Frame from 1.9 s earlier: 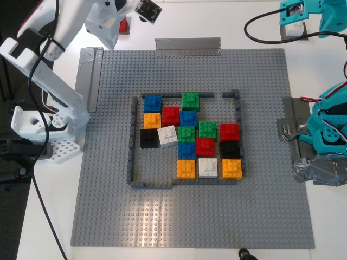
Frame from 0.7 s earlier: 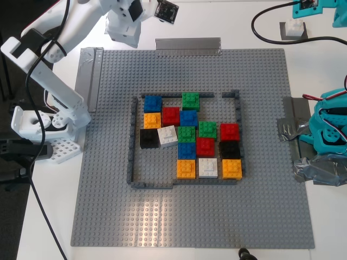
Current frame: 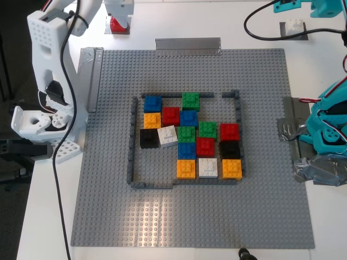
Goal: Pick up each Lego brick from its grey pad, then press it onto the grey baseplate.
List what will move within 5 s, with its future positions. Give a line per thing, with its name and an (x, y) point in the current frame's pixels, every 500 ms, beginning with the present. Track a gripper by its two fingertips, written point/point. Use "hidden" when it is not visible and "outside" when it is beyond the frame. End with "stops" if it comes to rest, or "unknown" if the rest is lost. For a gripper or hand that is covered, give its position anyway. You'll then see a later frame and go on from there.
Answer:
red Lego brick: (119, 24) (119, 24) (119, 24) (119, 24) (119, 24) (119, 24) (119, 24) (120, 24) (128, 27) (137, 30) hidden
robot's left gripper: (311, 13)/(311, 10) (314, 3)/outside (303, 17)/(303, 10) (303, 19)/(301, 6) (299, 21)/(298, 9) (298, 24)/(296, 12) (298, 24)/(296, 13) (297, 26)/(295, 15) (296, 25)/(294, 15) (296, 26)/(295, 18) (299, 30)/(298, 27)
robot's right gripper: (125, 27)/(125, 26) (120, 21)/(121, 16) (115, 22)/(117, 11) (116, 23)/(117, 12) (117, 23)/(118, 13) (117, 24)/(118, 16) (118, 25)/(119, 20) (118, 24)/(119, 21) (117, 10)/(118, 5) (131, 24)/(135, 20) (143, 59)/(149, 57)

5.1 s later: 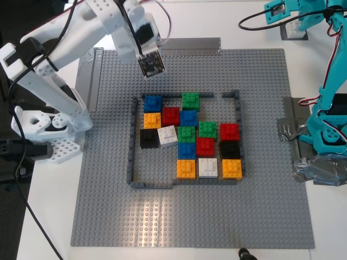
red Lego brick: hidden (169, 83) (172, 95) (171, 100) (172, 103) (171, 105) (171, 105) (170, 102) stops
white Lego brick: (296, 29) (295, 27) (287, 16) (269, 43) hidden hidden (250, 75) (245, 92) (236, 100) (229, 104) (223, 107)
robot's left gripper: (299, 30)/(298, 27) (299, 24)/(299, 20) (292, 15)/(291, 11) (275, 37)/(271, 33) (276, 44)/(272, 41) (265, 63)/(261, 59) (261, 70)/(257, 67) (252, 86)/(247, 85) (243, 94)/(237, 94) (232, 95)/(227, 95) (228, 100)/(223, 100)
robot's right gripper: (146, 64)/(152, 62) (163, 81)/(169, 80) (166, 90)/(171, 90) (164, 95)/(170, 94) (165, 99)/(171, 98) (164, 101)/(170, 101) (164, 101)/(171, 101) (162, 101)/(172, 100) (162, 92)/(182, 88) (148, 66)/(149, 66) (133, 50)/(133, 49)

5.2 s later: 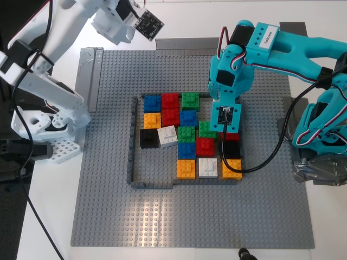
white Lego brick: (221, 108) (218, 110) (216, 112) (214, 113) (212, 114) (211, 115) (211, 116) stops
robot's left gripper: (223, 101)/(218, 100) (219, 104)/(214, 104) (216, 106)/(211, 105) (216, 109)/(211, 108) (215, 110)/(210, 110) (213, 111)/(208, 110) (216, 114)/(211, 113) (212, 115)/(207, 115) (211, 116)/(206, 115) (211, 116)/(198, 114) (216, 115)/(198, 113)
robot's right gripper: (130, 42)/(130, 42) (131, 34)/(131, 34) (134, 26)/(134, 26) (131, 34)/(131, 33) (126, 40)/(126, 40) (126, 47)/(126, 47) (128, 39)/(128, 39) (121, 30)/(121, 30) (119, 30)/(119, 30) (118, 28)/(118, 27) (118, 28)/(118, 27)

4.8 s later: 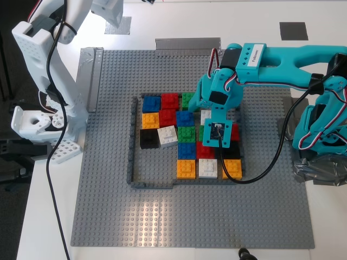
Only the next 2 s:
robot's left gripper: (212, 115)/(194, 113) (213, 109)/(195, 107) (226, 45)/(214, 35) (316, 2)/(316, 2) (326, 10)/(326, 10)

